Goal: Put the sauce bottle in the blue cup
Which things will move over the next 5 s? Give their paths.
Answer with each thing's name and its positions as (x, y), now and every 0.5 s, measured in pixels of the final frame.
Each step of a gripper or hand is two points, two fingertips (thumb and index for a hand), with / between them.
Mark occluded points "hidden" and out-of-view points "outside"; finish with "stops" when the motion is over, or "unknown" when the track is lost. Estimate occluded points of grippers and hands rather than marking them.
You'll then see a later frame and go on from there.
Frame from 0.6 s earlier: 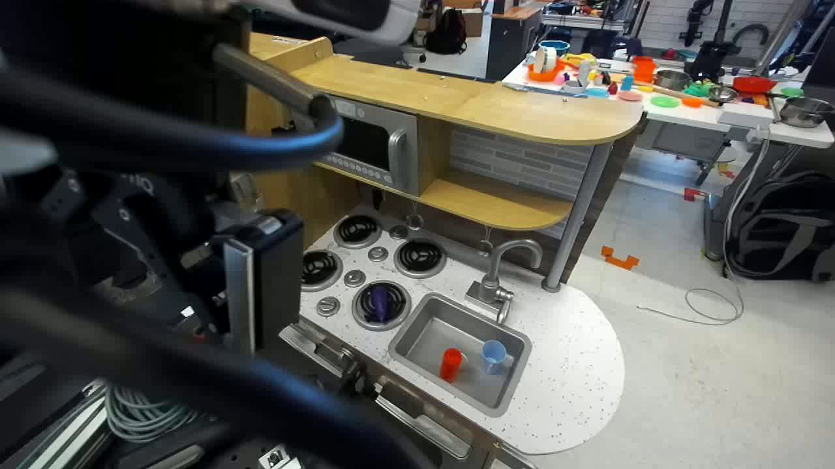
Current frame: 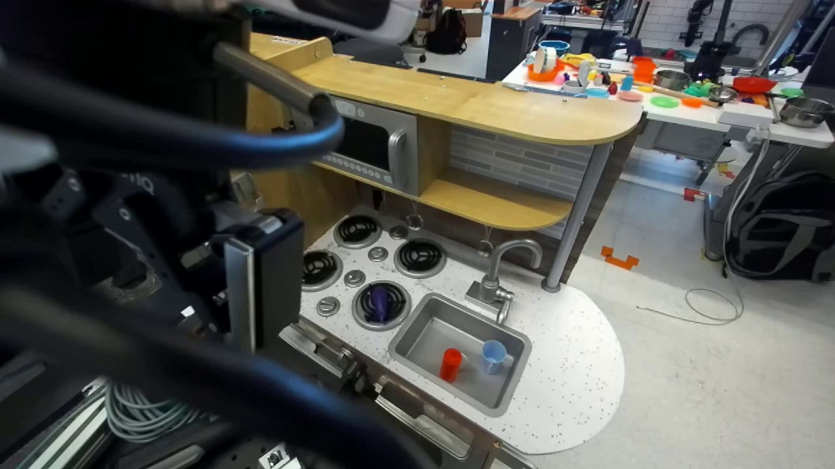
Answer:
gripper: (225, 361)/(109, 286) (225, 359)/(109, 284) (284, 332)/(203, 268) (372, 320)/(317, 281) (422, 334)/(376, 304) (459, 352)/(418, 323) (468, 353)/(430, 327) (472, 360)/(436, 334) (471, 369)/(435, 344) (471, 370)/(436, 346) (463, 365)/(444, 353)

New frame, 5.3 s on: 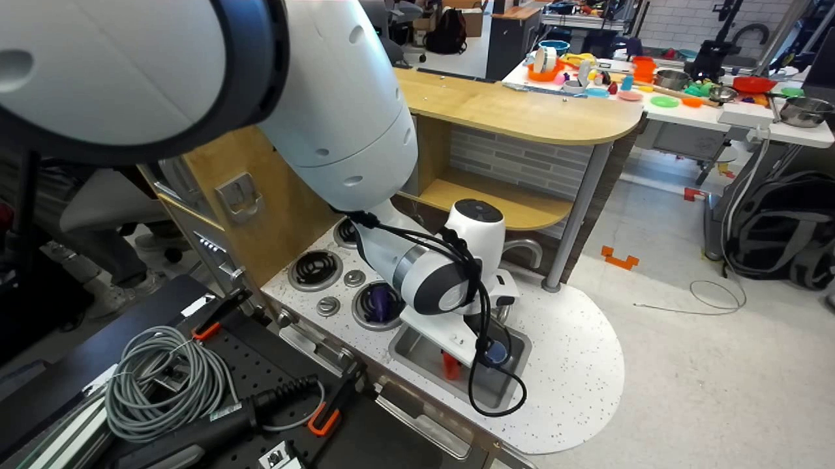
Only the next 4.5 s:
red sauce bottle: (451, 362) (464, 334) (477, 323) (490, 335) (498, 345) (493, 349) (494, 348) (501, 355) (495, 360) (490, 362)
human hand: outside outside outside outside outside (809, 134)/(818, 139) (808, 138)/(818, 142) (803, 159)/(827, 169) outside outside
gripper: (461, 361)/(446, 351) (469, 324)/(455, 313) (487, 319)/(474, 307) (505, 332)/(493, 317) (505, 344)/(494, 328) (499, 347)/(489, 331) (502, 343)/(491, 327) (499, 342)/(485, 322) (507, 343)/(482, 308) (495, 348)/(468, 312)

